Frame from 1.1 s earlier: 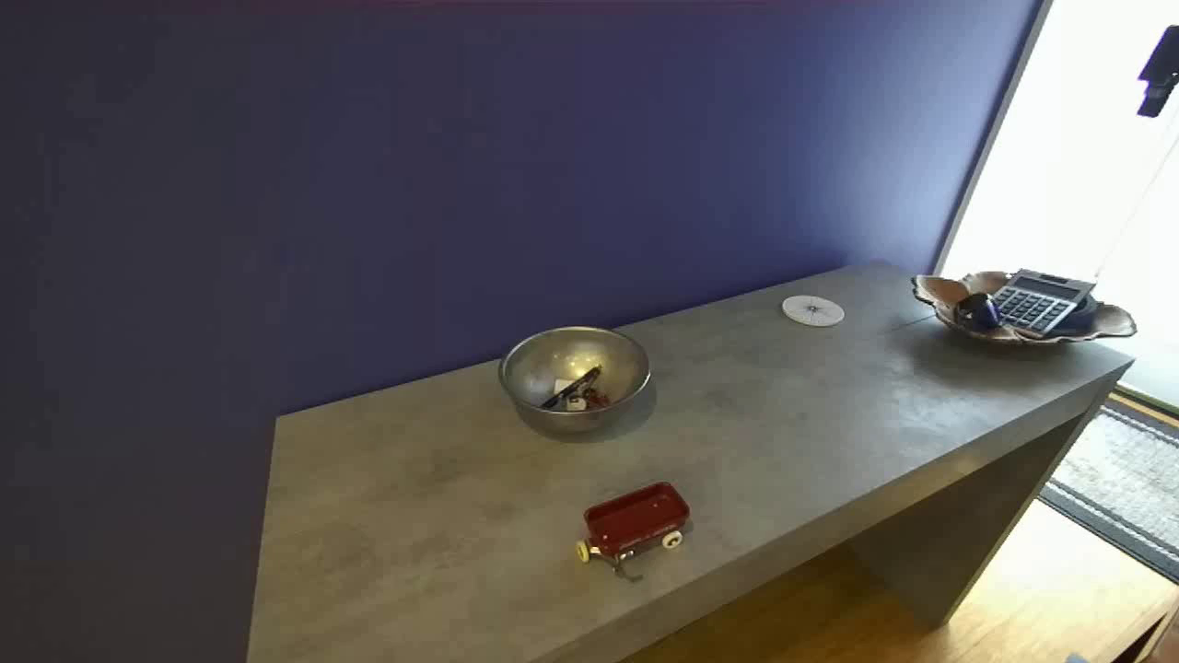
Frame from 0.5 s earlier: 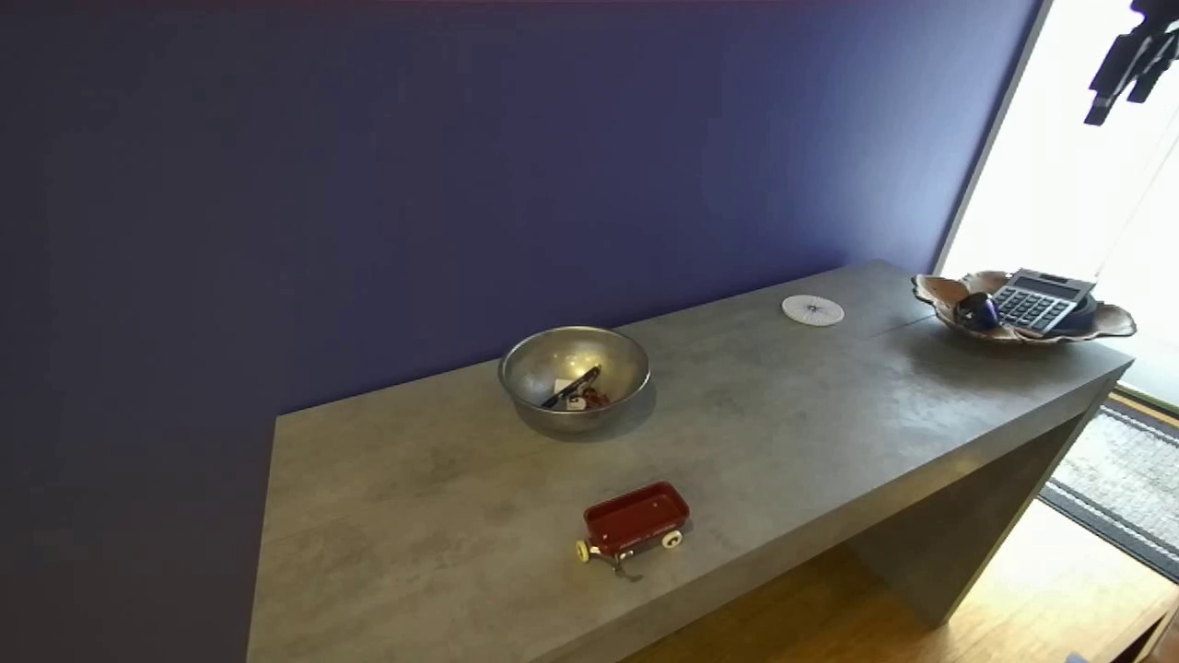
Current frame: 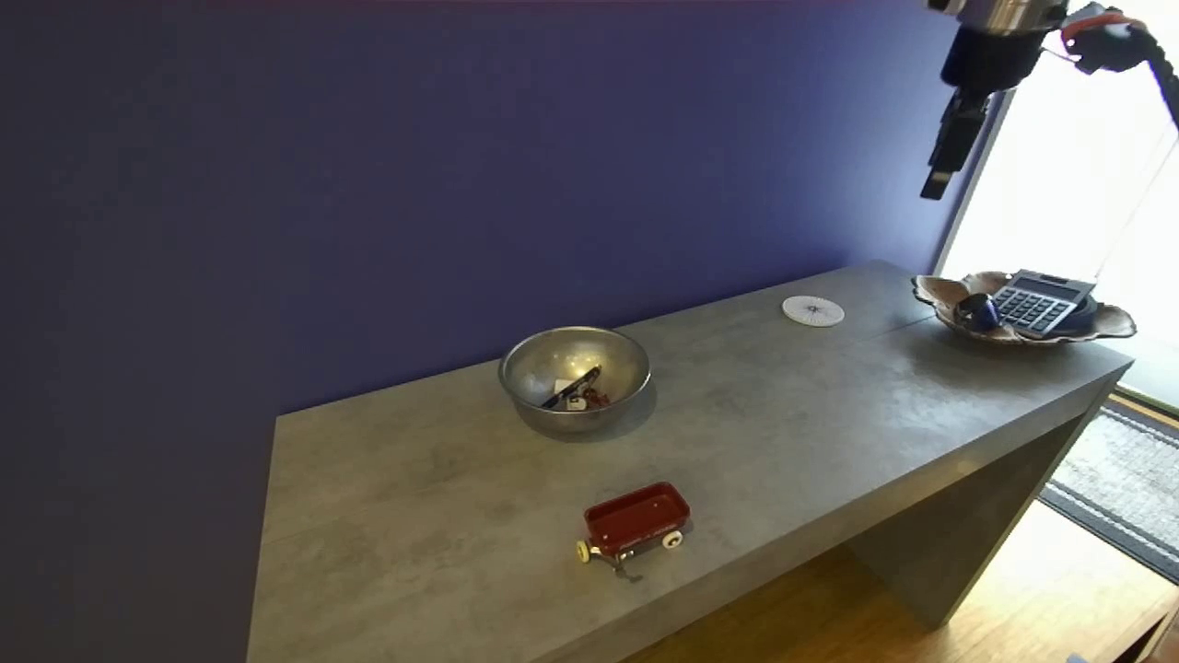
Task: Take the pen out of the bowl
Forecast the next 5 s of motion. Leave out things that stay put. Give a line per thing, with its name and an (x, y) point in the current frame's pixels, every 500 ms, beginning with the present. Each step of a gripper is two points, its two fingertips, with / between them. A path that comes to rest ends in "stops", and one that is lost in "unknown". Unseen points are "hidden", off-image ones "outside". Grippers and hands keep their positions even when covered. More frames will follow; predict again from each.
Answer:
dark blue pen: (571, 387) (571, 387) (571, 387) (571, 387) (571, 387) (571, 387) (571, 387) (563, 386) (540, 363) (535, 331) (582, 350)
gripper: (936, 165)/(929, 195) (838, 212)/(848, 246) (786, 218)/(803, 254) (645, 277)/(675, 316) (605, 299)/(638, 336) (576, 319)/(603, 360) (559, 358)/(579, 387) (555, 385)/(562, 394) (544, 372)/(548, 379) (534, 333)/(538, 340) (572, 352)/(579, 360)

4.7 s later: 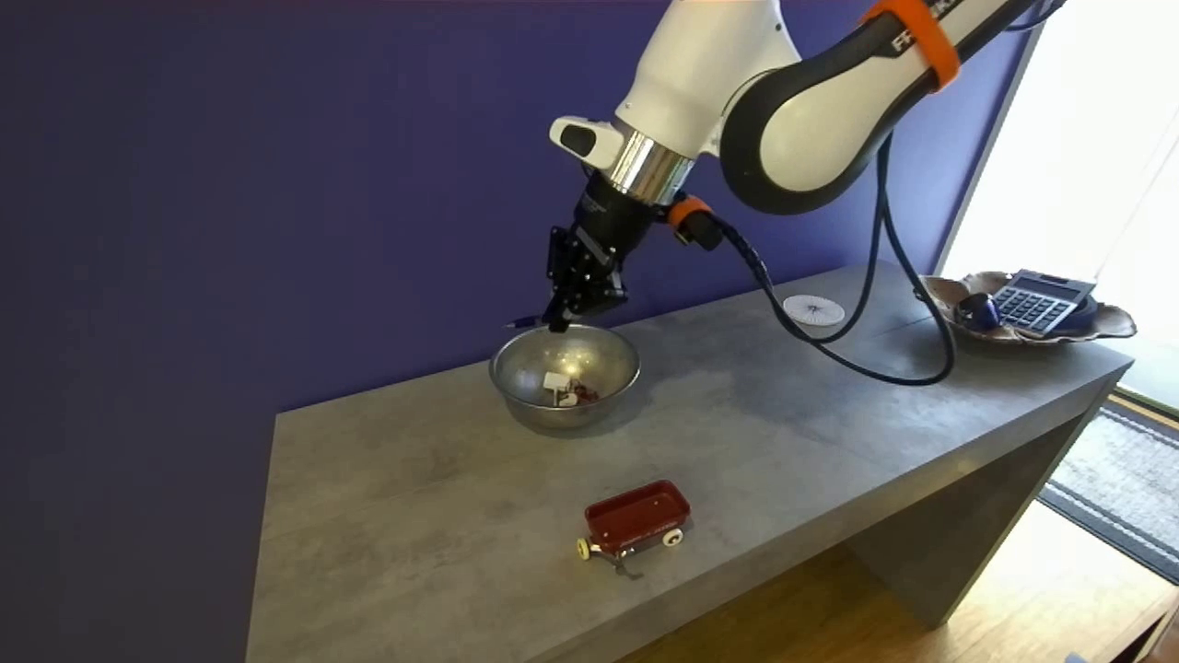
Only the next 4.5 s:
dark blue pen: (545, 317) (614, 379) (633, 408) (648, 434) (663, 459) (653, 490) (634, 494) (636, 501) (638, 509) (639, 514)
gripper: (550, 324)/(555, 331) (621, 381)/(628, 389) (682, 411)/(690, 419) (698, 439)/(706, 446) (676, 456)/(684, 463) (668, 482)/(676, 490) (652, 484)/(660, 491) (652, 489)/(660, 496) (650, 492)/(665, 506) (619, 455)/(660, 496)

